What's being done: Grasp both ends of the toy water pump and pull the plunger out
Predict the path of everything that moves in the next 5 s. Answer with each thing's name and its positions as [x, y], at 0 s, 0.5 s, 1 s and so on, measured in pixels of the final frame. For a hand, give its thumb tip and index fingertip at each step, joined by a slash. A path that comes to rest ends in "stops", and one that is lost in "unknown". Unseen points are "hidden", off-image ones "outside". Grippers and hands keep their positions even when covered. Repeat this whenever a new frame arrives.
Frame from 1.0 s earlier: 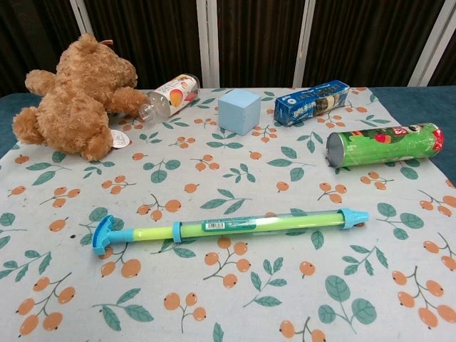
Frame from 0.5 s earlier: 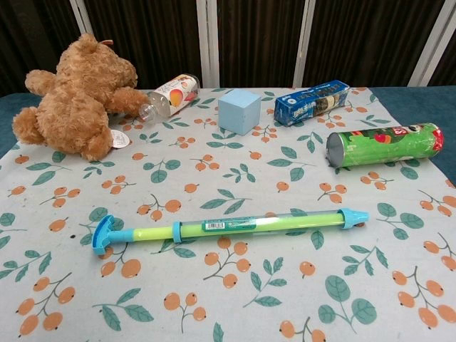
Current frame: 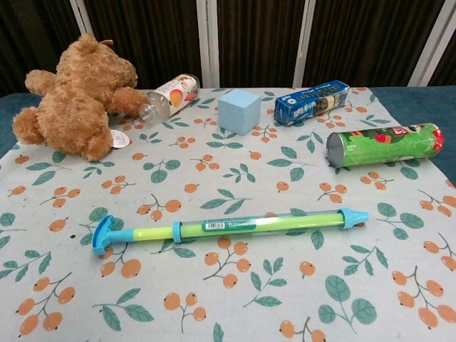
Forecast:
green and blue toy water pump: [231, 226] [231, 226] [231, 226] [231, 226] [231, 226] [231, 227] [232, 230] [220, 230] [222, 225] [223, 226] [226, 227]
left robot hand: outside outside [66, 212]/[84, 178] [92, 220]/[106, 191] [110, 232]/[119, 210] [118, 241]/[126, 221] [119, 247]/[123, 231] [103, 235]/[108, 220] [105, 225]/[110, 211] [105, 225]/[110, 211] [108, 227]/[113, 214]
right robot hand: outside outside outside outside outside outside outside outside outside [395, 237]/[357, 170] [362, 255]/[337, 204]

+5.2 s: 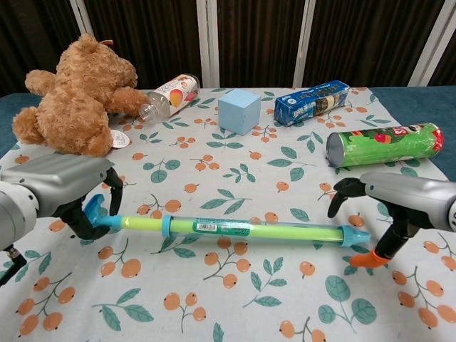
green and blue toy water pump: [227, 227] [228, 229] [232, 232] [234, 232] [236, 230] [234, 221] [227, 208] [218, 199] [213, 198] [218, 199] [234, 209]
left robot hand: [108, 228]/[113, 214] [110, 226]/[115, 212] [114, 229]/[119, 215] [116, 229]/[120, 214] [115, 228]/[119, 214] [105, 221]/[110, 207] [76, 208]/[79, 194] [32, 197]/[35, 183] [8, 196]/[10, 182] [0, 197]/[11, 172] [0, 201]/[25, 152]
right robot hand: [351, 261]/[331, 216] [345, 259]/[333, 226] [348, 259]/[340, 231] [350, 255]/[349, 233] [354, 252]/[353, 230] [367, 242]/[365, 220] [382, 228]/[379, 206] [403, 222]/[399, 201] [412, 219]/[409, 198] [418, 214]/[410, 182] [424, 209]/[399, 154]

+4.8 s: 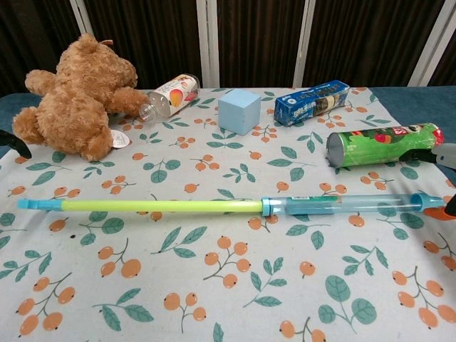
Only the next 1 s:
left robot hand: [0, 203]/[30, 157] [0, 196]/[15, 141] outside
right robot hand: [425, 212]/[400, 159] [423, 202]/[396, 144] outside

